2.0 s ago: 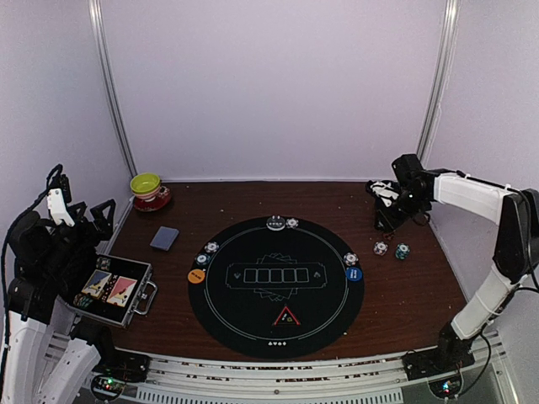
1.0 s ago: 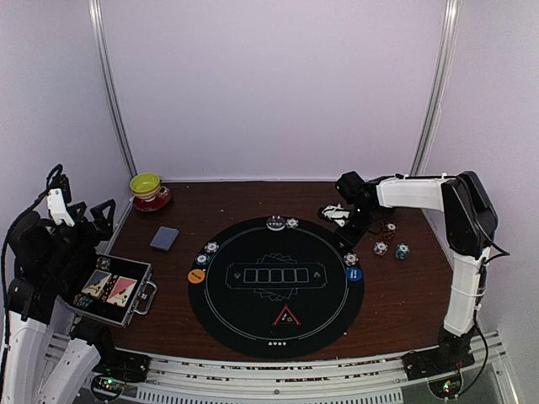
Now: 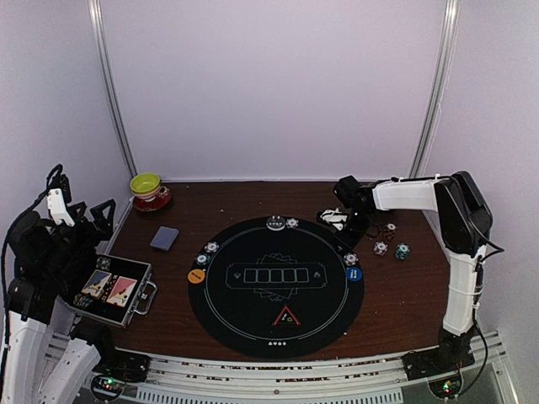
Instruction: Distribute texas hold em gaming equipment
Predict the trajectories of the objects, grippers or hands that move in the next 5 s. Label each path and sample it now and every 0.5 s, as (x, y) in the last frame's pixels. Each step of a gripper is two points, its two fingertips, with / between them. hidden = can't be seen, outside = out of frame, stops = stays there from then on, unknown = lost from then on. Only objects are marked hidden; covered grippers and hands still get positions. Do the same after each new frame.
green poker chip stack: (403, 249) (403, 249) (403, 249) (403, 249) (403, 249) (403, 249) (403, 249) (403, 249) (402, 249) (400, 244) (374, 226)
right gripper: (336, 247)/(344, 252) (335, 246)/(344, 252) (334, 244)/(345, 251) (352, 245)/(364, 251) (371, 246)/(384, 251) (390, 247)/(404, 252) (393, 248)/(406, 252) (395, 250)/(405, 253) (396, 250)/(405, 252) (395, 245)/(404, 249) (369, 227)/(379, 231)

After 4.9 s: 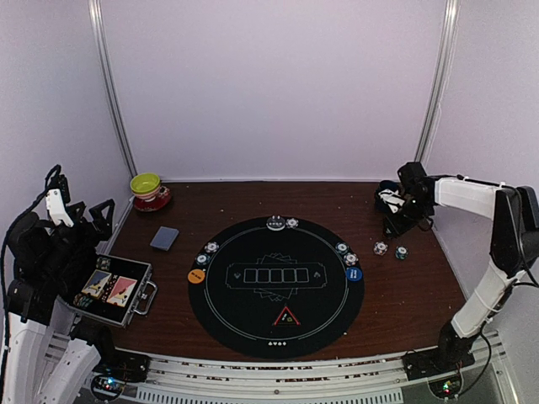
green poker chip stack: (388, 231) (336, 212) (310, 222) (307, 225) stops
right gripper: (383, 232)/(392, 237) (331, 214)/(341, 217) (305, 222)/(314, 226) (302, 225)/(311, 229) (300, 226)/(309, 230) (297, 226)/(308, 231) (296, 226)/(308, 231) (296, 226)/(309, 231) (295, 226)/(309, 232) (360, 193)/(370, 199) (375, 222)/(387, 226)

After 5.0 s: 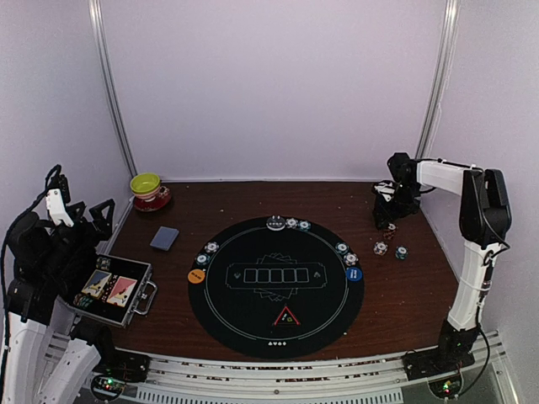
red and black poker chip stack: (391, 227) (391, 227) (391, 227) (391, 227) (391, 227) (390, 227) (390, 227) (386, 222) (367, 213) (335, 218) (335, 229)
right gripper: (376, 225)/(388, 228) (380, 230)/(393, 231) (381, 229)/(393, 231) (382, 229)/(393, 231) (383, 229)/(393, 231) (384, 229)/(393, 231) (384, 228)/(393, 230) (381, 223)/(390, 226) (362, 216)/(371, 219) (330, 219)/(339, 223) (330, 229)/(338, 233)

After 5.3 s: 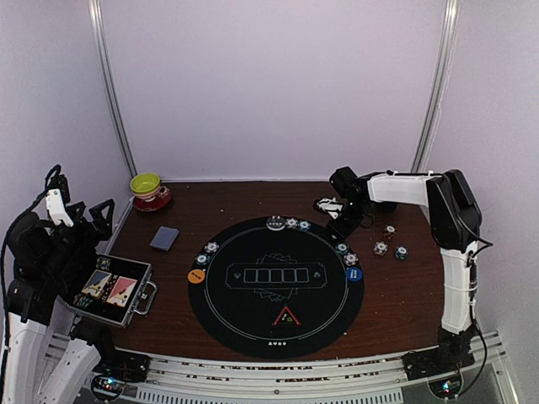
red and black poker chip stack: (390, 231) (390, 231) (390, 231) (390, 231) (390, 231) (390, 231) (390, 231) (389, 231) (388, 230) (388, 228) (383, 216)
right gripper: (329, 236)/(338, 241) (328, 238)/(338, 243) (328, 238)/(338, 244) (338, 234)/(350, 240) (373, 220)/(385, 225) (381, 224)/(393, 227) (381, 232)/(393, 234) (382, 233)/(393, 234) (383, 232)/(392, 234) (383, 230)/(392, 233) (379, 217)/(388, 221)

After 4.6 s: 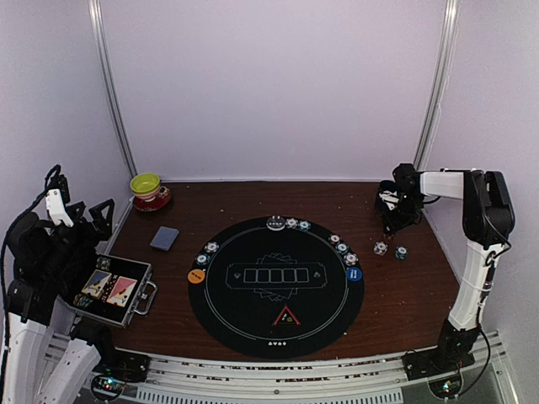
red and black poker chip stack: (388, 228) (382, 214) (300, 196) (258, 219) (240, 228) (227, 237) (226, 239) stops
right gripper: (383, 230)/(392, 232) (378, 216)/(387, 219) (296, 198)/(305, 202) (253, 220)/(262, 224) (235, 227)/(243, 232) (225, 235)/(230, 242) (223, 236)/(228, 244) (222, 237)/(226, 245) (221, 237)/(226, 247) (224, 239)/(232, 250) (269, 235)/(279, 244)

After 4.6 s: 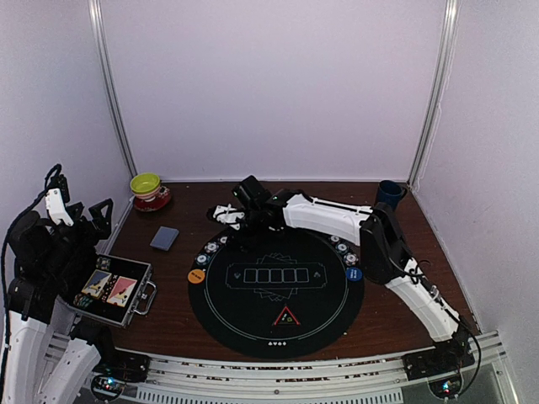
red and black poker chip stack: hidden hidden hidden (389, 233) (389, 233) (389, 233) (388, 232) (388, 229) (370, 225) (345, 223) (320, 221)
right gripper: (226, 240)/(234, 251) (285, 233)/(295, 241) (344, 226)/(356, 232) (381, 224)/(394, 227) (381, 230)/(394, 231) (381, 234)/(393, 236) (382, 233)/(393, 236) (384, 230)/(393, 233) (365, 227)/(375, 230) (340, 224)/(349, 228) (315, 221)/(324, 226)

